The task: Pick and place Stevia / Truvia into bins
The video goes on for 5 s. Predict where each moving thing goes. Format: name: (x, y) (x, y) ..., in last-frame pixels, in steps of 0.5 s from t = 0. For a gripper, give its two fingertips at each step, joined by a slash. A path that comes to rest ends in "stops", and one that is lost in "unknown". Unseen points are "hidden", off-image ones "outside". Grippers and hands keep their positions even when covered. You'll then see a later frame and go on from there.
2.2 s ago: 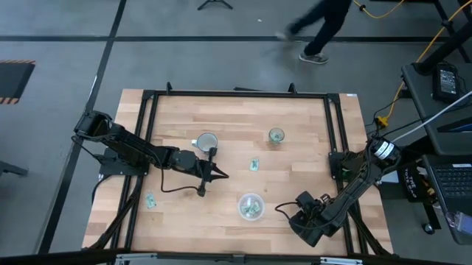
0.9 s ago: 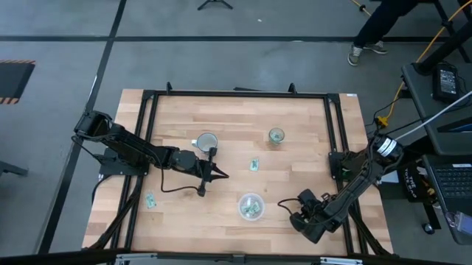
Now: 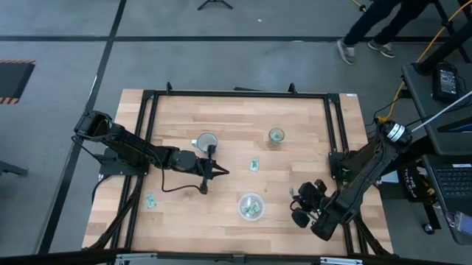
green sweetener packet 1: (293, 193) (284, 177) (276, 163) (275, 151) (275, 139) (274, 135) (274, 134) (274, 134) (274, 135) hidden hidden
robot's right gripper: (294, 198)/(294, 198) (287, 183)/(287, 183) (280, 169)/(280, 169) (279, 150)/(279, 150) (278, 142)/(278, 142) (279, 139)/(279, 139) (279, 139)/(279, 139) (277, 139)/(278, 138) (275, 140)/(278, 136) (273, 135)/(276, 131) (275, 129)/(275, 128)

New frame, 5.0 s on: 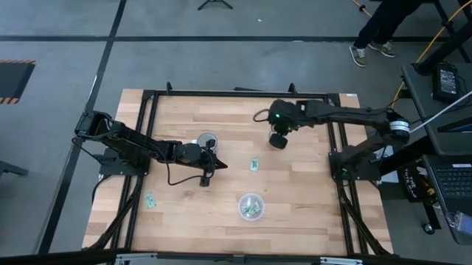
robot's left gripper: (228, 167)/(228, 167) (226, 170)/(226, 171) (209, 181)/(209, 181) (183, 186)/(183, 187) (168, 181)/(171, 186) (153, 192)/(156, 199) (144, 199)/(147, 206) (146, 200)/(150, 207) (147, 198)/(149, 205) (150, 202)/(150, 208) (151, 207)/(151, 207)
robot's right gripper: (275, 129)/(275, 128) (264, 144)/(264, 144) (262, 148)/(262, 148) (260, 147)/(260, 146) (258, 145)/(258, 144) stops

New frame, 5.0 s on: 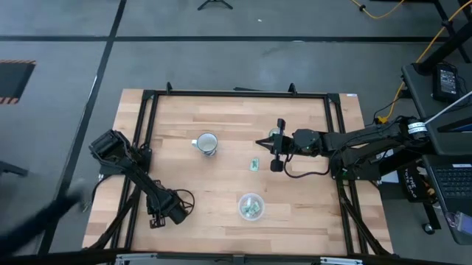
green sweetener packet 2: hidden hidden hidden (222, 187) (240, 195) (249, 207) stops
robot's left gripper: (151, 207)/(151, 207) (165, 201)/(165, 202) (194, 190)/(194, 190) (224, 188)/(224, 188) (242, 197)/(242, 197) (247, 207)/(247, 207) (249, 204)/(249, 205) (248, 206)/(248, 207) (254, 202)/(253, 205) (256, 200)/(254, 204) (226, 186)/(226, 187)
robot's right gripper: (255, 143)/(256, 142) (255, 143)/(256, 142) (255, 142)/(255, 141) (255, 142)/(255, 141) (256, 144)/(256, 143) (258, 145)/(258, 144) (258, 146)/(258, 145) (260, 147)/(260, 146) (260, 148)/(261, 147) (261, 148)/(261, 147) (261, 152)/(261, 152)

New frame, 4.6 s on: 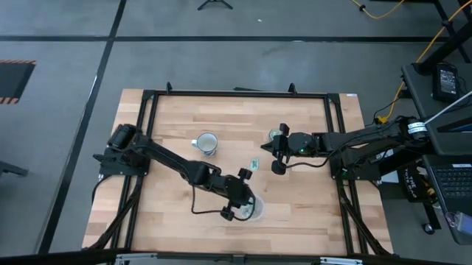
robot's left gripper: (254, 199)/(252, 203) (223, 185)/(223, 185) (215, 183)/(215, 183) (218, 174)/(218, 174) (217, 164)/(217, 164) (210, 161)/(210, 161) stops
robot's right gripper: (261, 148)/(261, 147) (261, 153)/(261, 152) (268, 157)/(268, 156) (267, 162)/(268, 157) (262, 164)/(262, 158) (258, 161)/(258, 156) (255, 165)/(254, 160) (255, 163)/(255, 159) (255, 165)/(255, 160) stops

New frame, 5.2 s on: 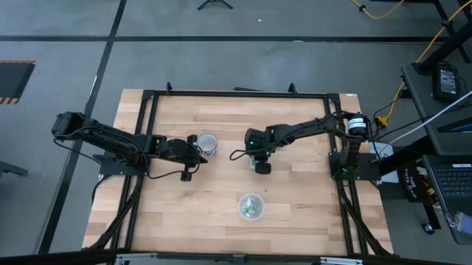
green sweetener packet 3: (254, 163) (257, 158) (261, 154) (261, 163) (261, 180) (255, 197) (251, 203) hidden hidden hidden hidden
robot's left gripper: (208, 162)/(208, 162) (211, 161)/(211, 161) (211, 159)/(211, 159) (211, 159)/(211, 160) (212, 159)/(212, 159) (213, 159)/(213, 159) (214, 156)/(214, 156) (215, 154)/(215, 154) (215, 159)/(215, 160) stops
robot's right gripper: (256, 162)/(256, 162) (255, 157)/(255, 157) (264, 149)/(264, 149) (261, 158)/(261, 158) (261, 176)/(261, 176) (259, 190)/(259, 190) (256, 194)/(256, 194) (252, 203)/(252, 203) (249, 205)/(249, 205) stops

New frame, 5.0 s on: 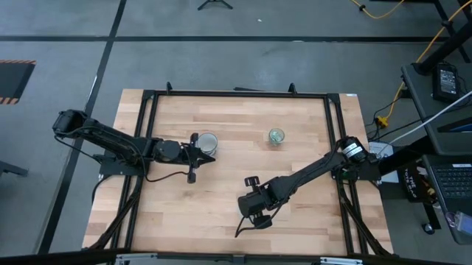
robot's left gripper: (216, 160)/(216, 160) (216, 160)/(216, 160) (215, 161)/(214, 161) (214, 164)/(214, 164) (204, 148)/(204, 148) (194, 142)/(194, 142) (188, 138)/(188, 138) (186, 131)/(186, 131) stops
robot's right gripper: (249, 205)/(248, 205) (248, 205)/(247, 201) (252, 198)/(252, 197) (261, 169)/(260, 169) (268, 149)/(268, 149) (267, 134)/(267, 134) (273, 125)/(273, 125) (289, 134)/(289, 134) (297, 139)/(297, 139) stops

